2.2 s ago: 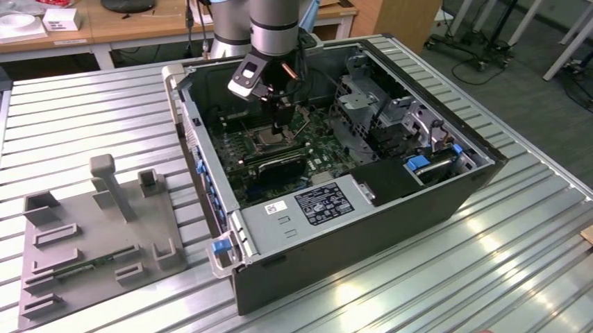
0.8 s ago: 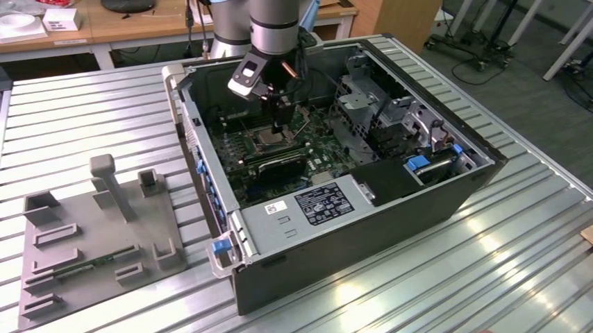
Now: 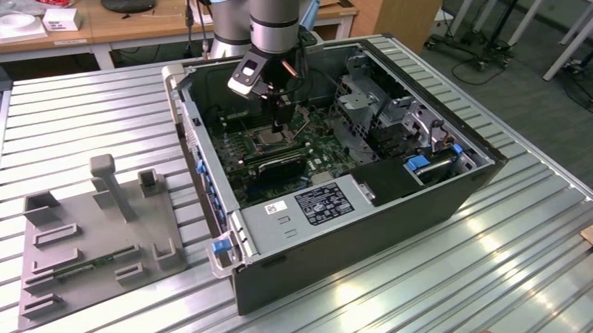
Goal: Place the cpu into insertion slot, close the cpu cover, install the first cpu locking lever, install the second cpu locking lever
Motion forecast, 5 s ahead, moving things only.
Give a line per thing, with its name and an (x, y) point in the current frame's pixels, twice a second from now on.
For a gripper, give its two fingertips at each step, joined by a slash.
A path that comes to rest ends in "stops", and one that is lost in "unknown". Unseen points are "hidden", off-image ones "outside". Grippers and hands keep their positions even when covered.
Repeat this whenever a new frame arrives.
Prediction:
gripper: (279, 135)/(269, 118) (279, 135)/(269, 118) (279, 135)/(269, 118) (277, 132)/(271, 122) (276, 130)/(273, 125) (274, 127)/(274, 127) stops

